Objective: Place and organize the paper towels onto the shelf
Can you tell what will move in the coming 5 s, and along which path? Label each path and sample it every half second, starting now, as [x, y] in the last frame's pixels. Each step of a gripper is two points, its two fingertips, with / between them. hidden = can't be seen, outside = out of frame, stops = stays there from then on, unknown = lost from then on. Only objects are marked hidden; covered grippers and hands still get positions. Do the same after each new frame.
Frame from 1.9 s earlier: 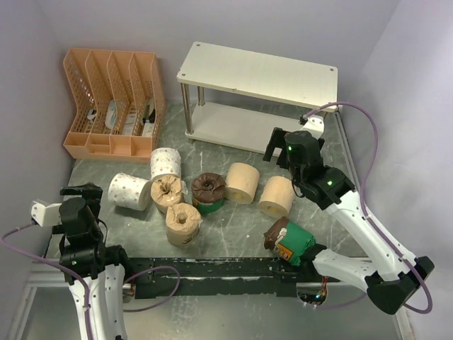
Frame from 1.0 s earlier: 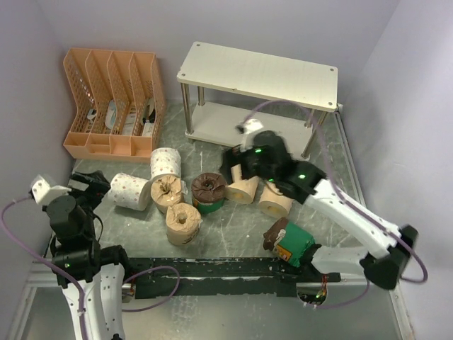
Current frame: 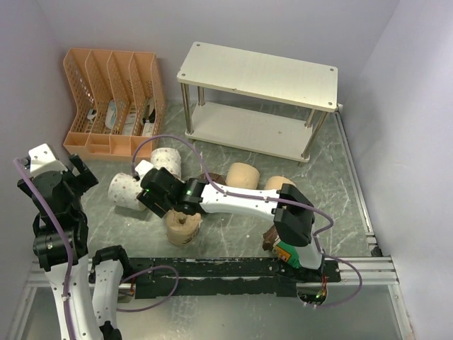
brown paper-wrapped roll: [168, 193] [168, 193] [182, 182] [238, 159] [273, 145] [290, 141] [294, 140] [296, 140] [294, 140] stops
robot's right gripper: [156, 205]/[169, 190] [155, 204]/[163, 195] [170, 184]/[172, 181] [237, 146]/[241, 144] [261, 141]/[265, 141] [280, 139]/[283, 139] [282, 135]/[285, 136] [280, 132]/[294, 133] [277, 128]/[303, 132] [232, 159]/[258, 154] [180, 228]/[193, 202]

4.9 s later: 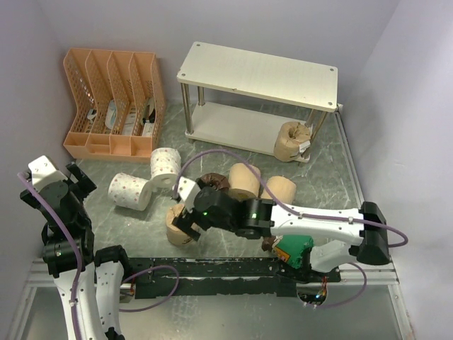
brown paper-wrapped roll: [183, 224] hidden [185, 217] [194, 179] [244, 142] [262, 129] [262, 133] stops
plain tan paper roll: [243, 183] [243, 183] [243, 183] [243, 183] [243, 183] [243, 183] [243, 183] [243, 183] [245, 182] [236, 173] [224, 162]
robot's right gripper: [182, 224]/[196, 199] [180, 241]/[188, 216] [178, 227]/[178, 226] [181, 193]/[182, 191] [238, 146]/[239, 146] [254, 126]/[255, 126] [237, 138]/[261, 126] [235, 188]/[259, 173] [243, 195]/[260, 183] [251, 186]/[253, 185] [232, 169]/[236, 170]

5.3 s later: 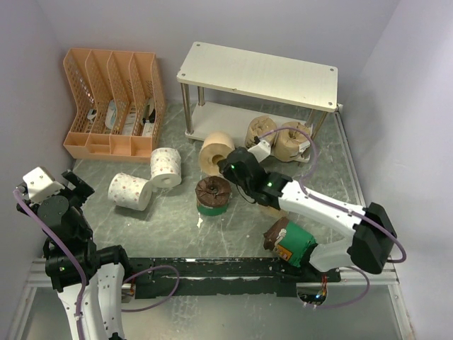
plain tan paper roll: [217, 154] [222, 152] [228, 144] [229, 132] [231, 127] stops
plain tan paper roll: [277, 196] [277, 196] [277, 196] [277, 196] [277, 196] [277, 196] [277, 196] [277, 196] [277, 198] [276, 196] [260, 186]
robot's left gripper: [45, 195]/[72, 176] [45, 195]/[72, 176] [46, 195]/[73, 176] [46, 195]/[73, 176] [46, 194]/[73, 176] [47, 194]/[74, 176] [51, 191]/[79, 174] stops
robot's right gripper: [221, 163]/[224, 165] [223, 161]/[224, 165] [226, 143]/[226, 147] [228, 122]/[231, 146] [187, 135]/[214, 137] [219, 177]/[241, 162] [260, 185]/[282, 175] [265, 199]/[286, 192] [272, 204]/[287, 199] [276, 200]/[279, 200] [265, 180]/[266, 180]

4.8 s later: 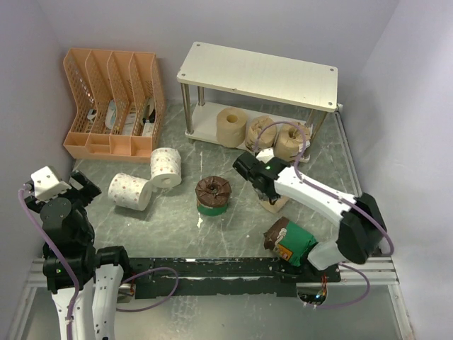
plain tan paper roll: [231, 127] [231, 127] [231, 127] [231, 127] [236, 123] stops
plain tan paper roll: [273, 193] [232, 170] [200, 145] [196, 128] [204, 116] [209, 114] stops
white patterned paper roll: [166, 167] [166, 167] [166, 167] [166, 167] [166, 167] [166, 167] [166, 167] [166, 167] [165, 166] [164, 165] [155, 154]
robot's right gripper: [274, 195]/[275, 195] [244, 172]/[245, 172] [196, 153]/[196, 154] [198, 143]/[198, 144] [209, 127]/[208, 128] [209, 113]/[207, 123] [142, 128]/[167, 119] [166, 172]/[179, 150] [165, 176]/[175, 156] [167, 167]/[168, 166] [162, 153]/[163, 152]

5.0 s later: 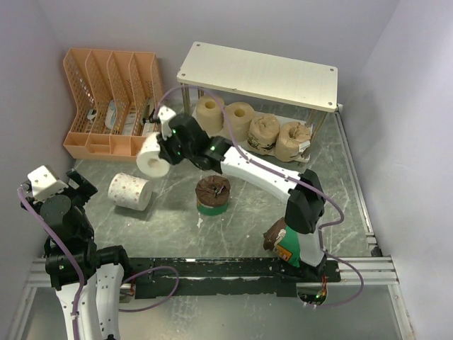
white patterned paper roll: [154, 155] [179, 135] [245, 56] [311, 52] [332, 66] [348, 69] [366, 94] [335, 155] stops
robot's right gripper: [162, 154]/[164, 152] [190, 135]/[192, 136] [260, 70]/[260, 72] [310, 65]/[309, 67] [329, 82]/[327, 84] [333, 63]/[324, 84] [324, 39]/[320, 61] [287, 41]/[293, 60] [175, 165]/[195, 165] [129, 176]/[151, 174] [134, 187]/[155, 188]

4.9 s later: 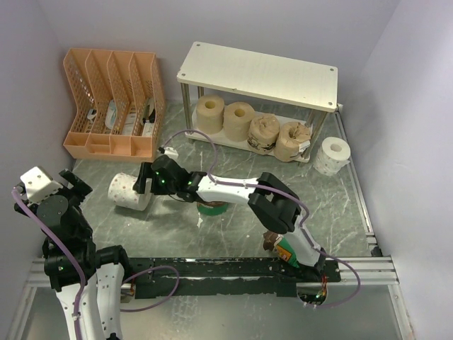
white patterned paper roll: [130, 191] [128, 191] [136, 173] [180, 133] [213, 99] [278, 52] [309, 46] [306, 61] [306, 60] [304, 60] [300, 65]
robot's right gripper: [135, 187]/[156, 188] [136, 189]/[142, 190] [142, 181]/[143, 180] [180, 129]/[182, 128] [206, 112]/[207, 111] [270, 55]/[272, 53] [298, 50]/[299, 48] [295, 66]/[296, 65] [295, 64]/[297, 63] [291, 63]/[293, 61] [287, 62]/[293, 57]

